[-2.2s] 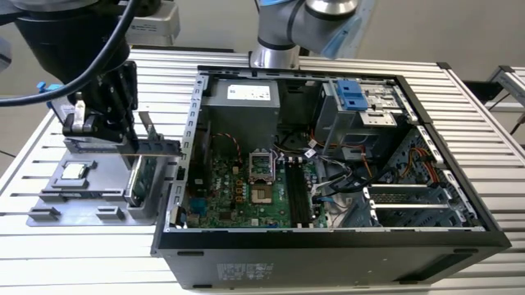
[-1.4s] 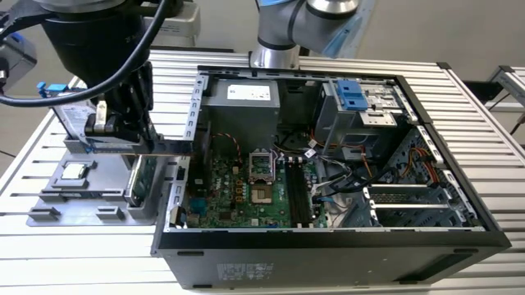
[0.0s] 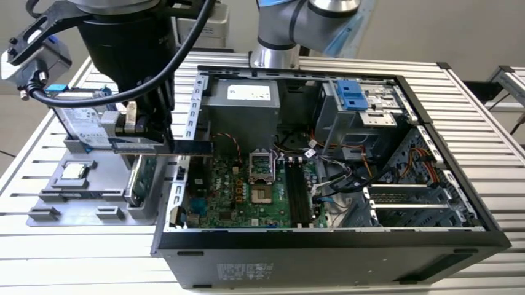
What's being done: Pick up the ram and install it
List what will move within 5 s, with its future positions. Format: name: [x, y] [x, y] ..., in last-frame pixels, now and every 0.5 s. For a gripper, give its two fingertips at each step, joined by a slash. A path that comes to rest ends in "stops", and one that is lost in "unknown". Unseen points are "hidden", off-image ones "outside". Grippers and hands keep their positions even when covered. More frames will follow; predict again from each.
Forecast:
RAM stick: [162, 147] [164, 147] [166, 147] [169, 147] [172, 147] [176, 147] [180, 147] [185, 147] [188, 147] [191, 147] [196, 147]
gripper: [166, 150]/[166, 150] [169, 150]/[169, 150] [169, 150]/[169, 150] [172, 150]/[172, 150] [176, 150]/[176, 150] [180, 150]/[180, 150] [184, 150]/[184, 150] [189, 150]/[189, 150] [193, 150]/[193, 150] [196, 150]/[196, 150] [200, 150]/[200, 150]

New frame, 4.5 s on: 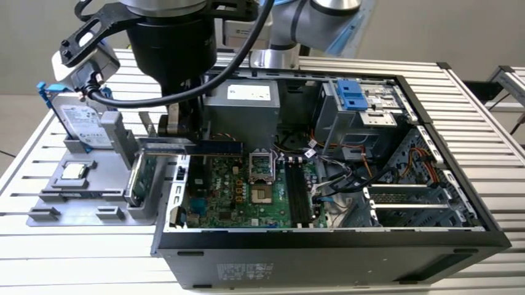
RAM stick: [191, 147] [196, 147] [202, 147] [207, 147] [212, 147] [217, 147] [221, 147] [227, 147] [232, 147] [236, 147] [241, 147]
gripper: [196, 150]/[196, 150] [200, 150]/[200, 150] [206, 150]/[206, 150] [210, 150]/[210, 150] [215, 150]/[215, 150] [220, 150]/[220, 150] [225, 150]/[225, 150] [230, 151]/[230, 151] [235, 151]/[235, 151] [240, 151]/[240, 151] [244, 151]/[244, 151]

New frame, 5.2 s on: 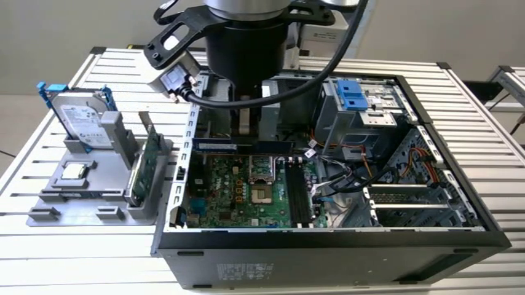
RAM stick: [243, 147] [247, 147] [251, 147] [254, 147] [258, 147] [262, 147] [267, 147] [273, 147] [282, 147] [290, 147] [299, 147]
gripper: [245, 151]/[245, 151] [250, 151]/[250, 151] [253, 151]/[253, 151] [257, 151]/[257, 151] [261, 151]/[261, 151] [264, 151]/[264, 151] [269, 151]/[269, 151] [276, 151]/[276, 151] [284, 151]/[284, 151] [293, 151]/[293, 151] [301, 151]/[301, 151]

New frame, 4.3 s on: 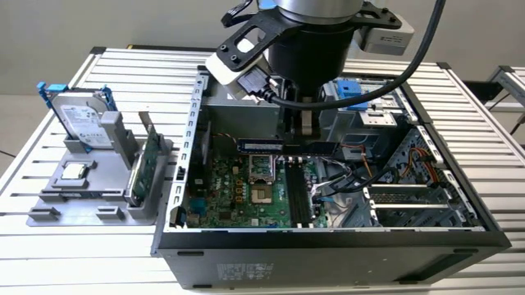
RAM stick: [287, 147] [295, 147] [304, 147] [312, 147] [320, 147] [326, 147] [333, 148] [338, 148] [343, 148] stops
gripper: [289, 151]/[289, 151] [298, 151]/[298, 151] [306, 151]/[306, 151] [313, 151]/[313, 151] [319, 151]/[319, 151] [325, 151]/[325, 151] [331, 151]/[331, 151] [336, 151]/[336, 151] [342, 151]/[342, 151] stops

